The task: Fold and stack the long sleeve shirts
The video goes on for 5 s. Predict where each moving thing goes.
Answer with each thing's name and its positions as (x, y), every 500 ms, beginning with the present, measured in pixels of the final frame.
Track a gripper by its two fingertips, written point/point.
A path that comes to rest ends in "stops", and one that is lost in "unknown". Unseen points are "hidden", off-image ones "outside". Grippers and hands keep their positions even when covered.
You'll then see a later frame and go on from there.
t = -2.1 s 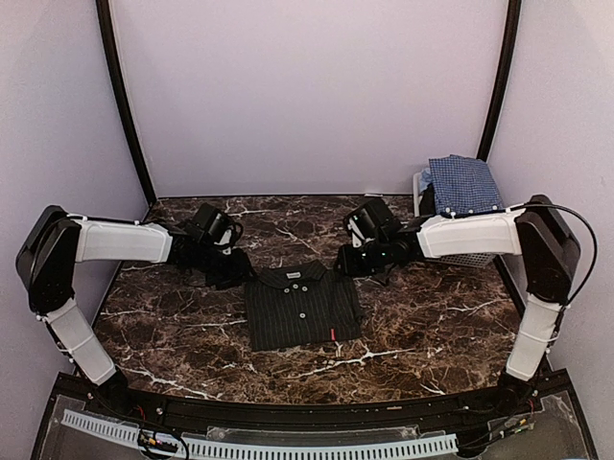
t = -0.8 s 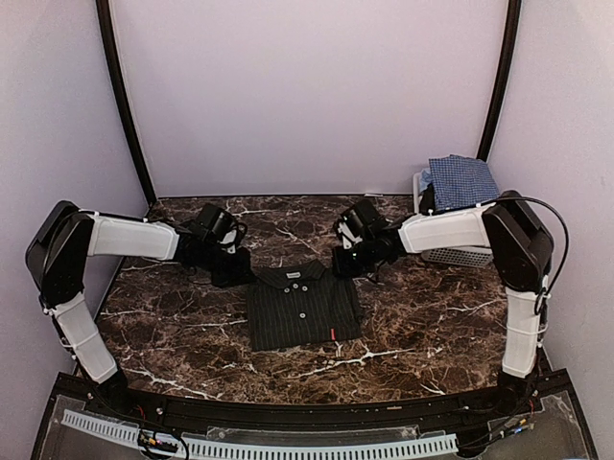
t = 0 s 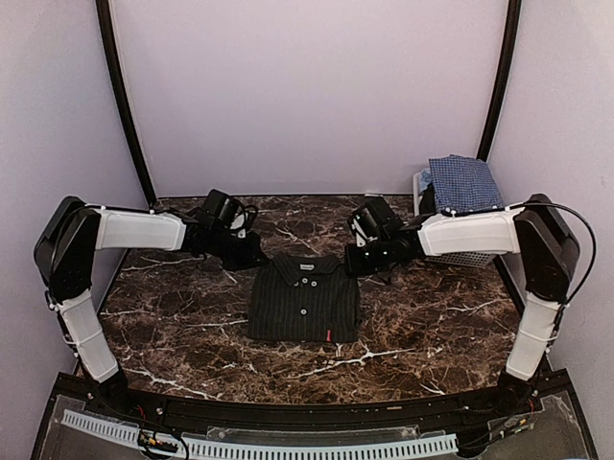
dark pinstriped shirt: (304, 299) (311, 299) (311, 299) (311, 299) (316, 301) (317, 302) (317, 302) (316, 302) (318, 301) (321, 300) (289, 301)
robot's left gripper: (266, 262)/(267, 262) (272, 271)/(273, 271) (272, 272)/(273, 271) (272, 274)/(273, 273) (272, 275)/(273, 274) (272, 272)/(279, 270) (258, 247)/(272, 244) (272, 307)/(281, 303) (265, 321)/(274, 317) (264, 303)/(276, 298) (272, 310)/(282, 307)
robot's right gripper: (349, 266)/(349, 266) (354, 273)/(360, 272) (348, 287)/(358, 285) (351, 311)/(361, 310) (360, 317)/(360, 317) (362, 330)/(370, 329) (344, 292)/(352, 292) (354, 297)/(359, 298) (361, 297)/(367, 298) (365, 267)/(380, 268) (375, 233)/(394, 233)

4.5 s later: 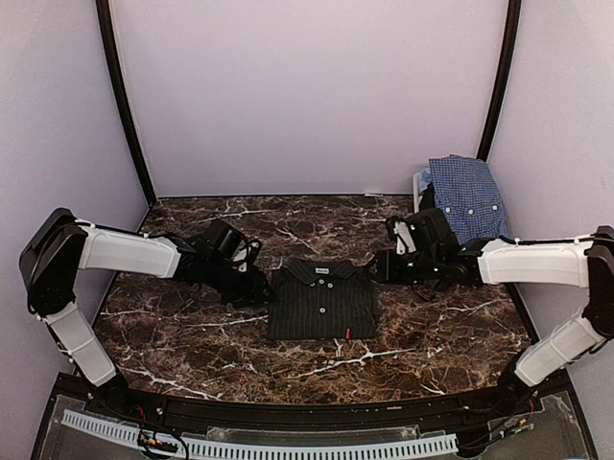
dark pinstriped shirt: (322, 300) (291, 301) (259, 301) (227, 302) (189, 295) (174, 292) (173, 291) (168, 293) (158, 296) (151, 299) (147, 301)
robot's left gripper: (263, 303)/(276, 298) (272, 310)/(282, 307) (263, 309)/(263, 308) (182, 303)/(182, 303) (147, 294)/(148, 294) (112, 280)/(133, 282) (180, 258)/(202, 250) (218, 272)/(239, 262) (215, 277)/(236, 267) (195, 290)/(217, 280) (211, 273)/(238, 264)
robot's right gripper: (365, 270)/(379, 271) (375, 233)/(394, 234) (373, 220)/(393, 219) (364, 225)/(383, 223) (359, 229)/(378, 226) (355, 233)/(373, 229) (356, 233)/(373, 230) (357, 239)/(376, 235) (361, 243)/(380, 240) (362, 247)/(381, 244) (361, 247)/(382, 245)

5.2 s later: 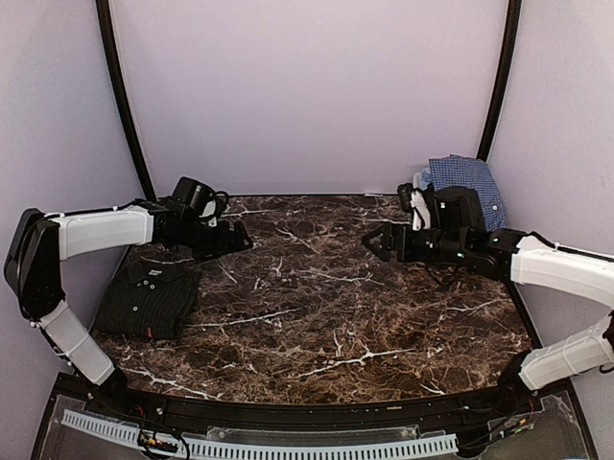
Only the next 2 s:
robot's left gripper: (222, 255)/(253, 245) (241, 226)/(269, 221) (233, 206)/(260, 202) (227, 200)/(255, 197) (227, 199)/(256, 196)
robot's right gripper: (363, 240)/(389, 241) (377, 220)/(406, 227) (391, 204)/(420, 216) (391, 197)/(422, 209) (392, 196)/(423, 207)

